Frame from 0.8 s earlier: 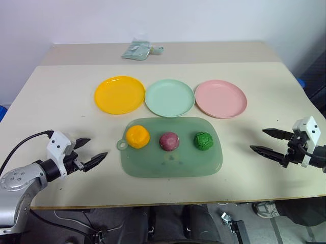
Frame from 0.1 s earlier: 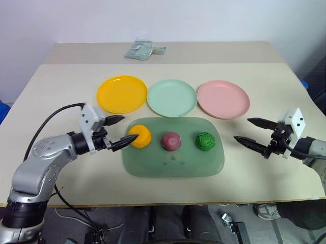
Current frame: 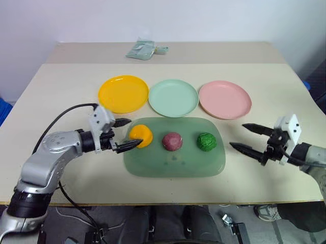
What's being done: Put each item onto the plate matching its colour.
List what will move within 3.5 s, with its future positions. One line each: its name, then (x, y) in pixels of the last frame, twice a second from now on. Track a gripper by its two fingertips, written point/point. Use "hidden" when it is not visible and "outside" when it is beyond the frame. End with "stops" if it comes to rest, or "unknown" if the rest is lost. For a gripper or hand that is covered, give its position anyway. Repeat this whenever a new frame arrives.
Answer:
yellow bell pepper: (141, 136) (124, 106) (115, 89) (115, 92) stops
red onion: (172, 141) (172, 141) (172, 141) (172, 141) (172, 141) (203, 105) (231, 106) hidden
green cabbage: (206, 142) (206, 142) (206, 142) (206, 142) hidden (206, 142) (207, 142) (193, 121)
left gripper: (143, 140)/(131, 120) (131, 110)/(117, 96) (125, 89)/(107, 80) (133, 111)/(118, 96) (142, 145)/(132, 123) (148, 158)/(139, 134) (150, 159)/(141, 136) (149, 155)/(140, 132)
right gripper: (229, 143)/(242, 125) (221, 144)/(234, 125) (210, 145)/(223, 125) (187, 145)/(199, 123) (171, 146)/(178, 127) (196, 108)/(205, 99) (204, 125)/(216, 106) (188, 122)/(198, 108)

